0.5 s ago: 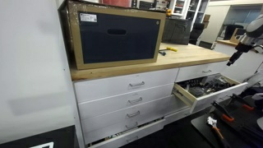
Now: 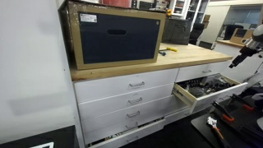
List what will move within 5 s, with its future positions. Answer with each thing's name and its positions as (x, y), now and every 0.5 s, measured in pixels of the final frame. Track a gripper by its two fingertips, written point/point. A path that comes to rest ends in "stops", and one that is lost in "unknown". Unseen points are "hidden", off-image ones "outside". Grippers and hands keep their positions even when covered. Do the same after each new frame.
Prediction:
gripper: (234, 66)/(230, 67) (229, 66)/(228, 67) (226, 64)/(226, 64) (222, 65)/(222, 65) (221, 62)/(221, 62) (224, 64)/(224, 65) (216, 70)/(216, 70) (209, 69)/(209, 70) stops

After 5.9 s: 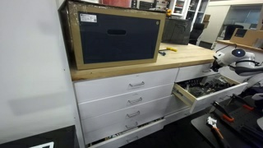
gripper: (211, 68)/(211, 68) (211, 68)/(211, 68) (211, 68)/(211, 68) (209, 68)/(209, 69) (209, 68)/(209, 68) (209, 68)/(209, 68) (209, 68)/(209, 68) (209, 68)/(209, 68) (210, 68)/(210, 68) (212, 60)/(211, 63) (223, 59)/(224, 62)

